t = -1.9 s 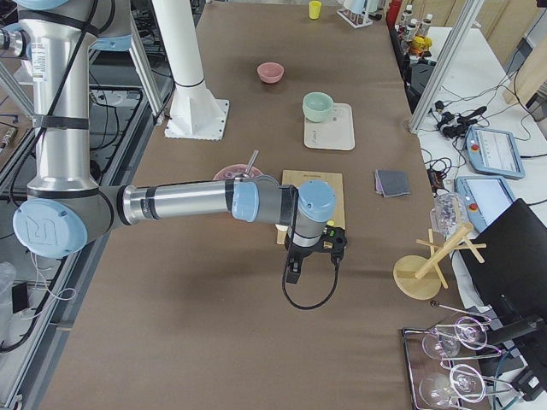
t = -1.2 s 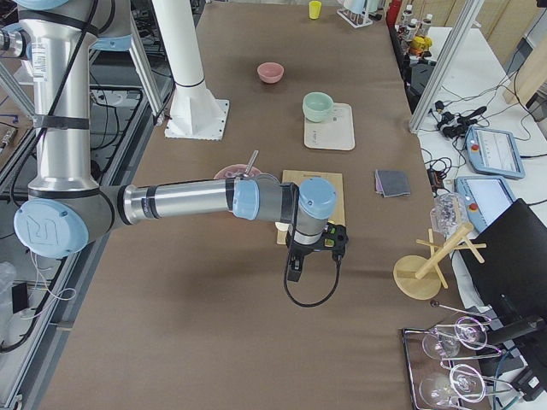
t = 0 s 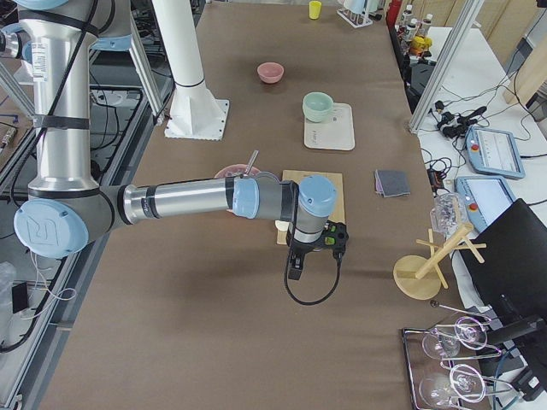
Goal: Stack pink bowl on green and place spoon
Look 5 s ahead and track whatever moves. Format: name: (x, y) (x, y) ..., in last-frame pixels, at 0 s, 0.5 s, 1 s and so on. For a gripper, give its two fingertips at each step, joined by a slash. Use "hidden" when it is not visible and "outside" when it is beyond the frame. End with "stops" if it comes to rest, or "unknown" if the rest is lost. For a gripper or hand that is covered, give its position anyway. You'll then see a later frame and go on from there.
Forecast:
robot's left gripper: outside outside outside outside outside outside (305, 25)/(308, 29) (288, 50)/(290, 55) (272, 63)/(273, 68) (267, 63)/(267, 68) (265, 64)/(265, 66)
robot's right gripper: (296, 246)/(293, 274) (297, 244)/(293, 273) (297, 241)/(293, 269) (298, 243)/(294, 272) (304, 239)/(302, 267) (308, 235)/(308, 264) (309, 233)/(309, 261) (308, 230)/(309, 258) (309, 225)/(308, 254) stops

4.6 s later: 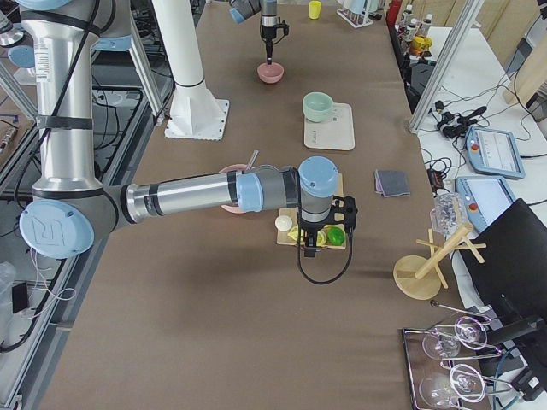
small pink bowl: (270, 73) (270, 73) (269, 72) (271, 70) (282, 62) (292, 55) (297, 57) (301, 59) (302, 60) (303, 60) (305, 63)
robot's left gripper: (266, 63)/(266, 67) (265, 64)/(266, 67) (266, 67)/(266, 69) (264, 68)/(264, 68) (274, 54)/(274, 54) (286, 53)/(286, 53) (293, 56)/(293, 56) (295, 57)/(295, 57) stops
robot's right gripper: (309, 222)/(309, 251) (310, 222)/(309, 251) (310, 223)/(309, 252) (311, 221)/(311, 250) (321, 201)/(320, 228) (327, 167)/(332, 187) (321, 172)/(329, 190) (312, 175)/(321, 191) (311, 181)/(318, 194) (315, 188)/(317, 191) (323, 181)/(324, 184)

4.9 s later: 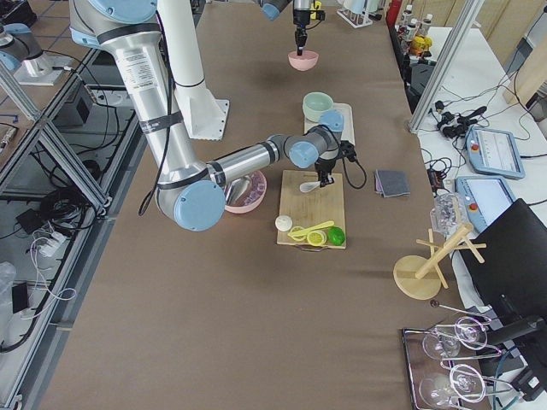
small pink bowl: (303, 60) (310, 73) (317, 85) (316, 90) (315, 93) hidden hidden hidden (318, 98) stops
white spoon: (315, 184) (318, 174) (322, 163) (322, 162) (322, 156) (323, 144) (323, 133) (323, 118) (322, 97) (324, 99) (327, 102)
robot's left gripper: (296, 58)/(297, 58) (307, 67)/(307, 67) (310, 82)/(310, 83) (308, 88)/(308, 89) (309, 90)/(310, 91) (311, 92)/(311, 92) (317, 82)/(322, 85) (324, 56)/(331, 58) (314, 41)/(318, 44) stops
robot's right gripper: (320, 184)/(321, 187) (327, 171)/(328, 174) (329, 163)/(330, 166) (329, 161)/(330, 164) (329, 160)/(331, 163) (329, 160)/(330, 163) (330, 148)/(331, 151) (329, 112)/(329, 116) (328, 97)/(328, 100) (328, 92)/(328, 95) (327, 91)/(327, 97)

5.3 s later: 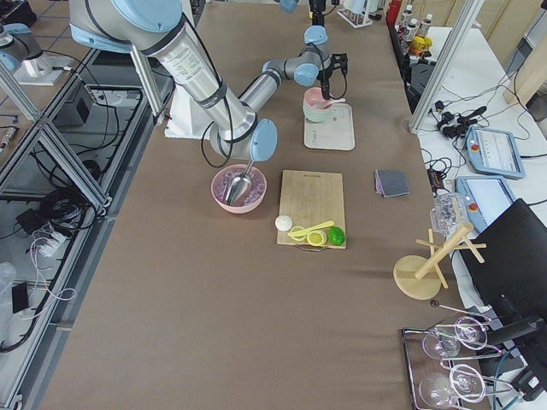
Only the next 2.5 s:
robot's left gripper: (313, 39)/(317, 41) (326, 19)/(328, 23) outside/(324, 5) outside/(319, 3) outside/(312, 5) outside/(310, 3)
robot's right gripper: (327, 87)/(327, 100) (331, 102)/(333, 119) (330, 152)/(336, 170) (325, 219)/(331, 246) (316, 259)/(319, 289) (317, 267)/(320, 298)

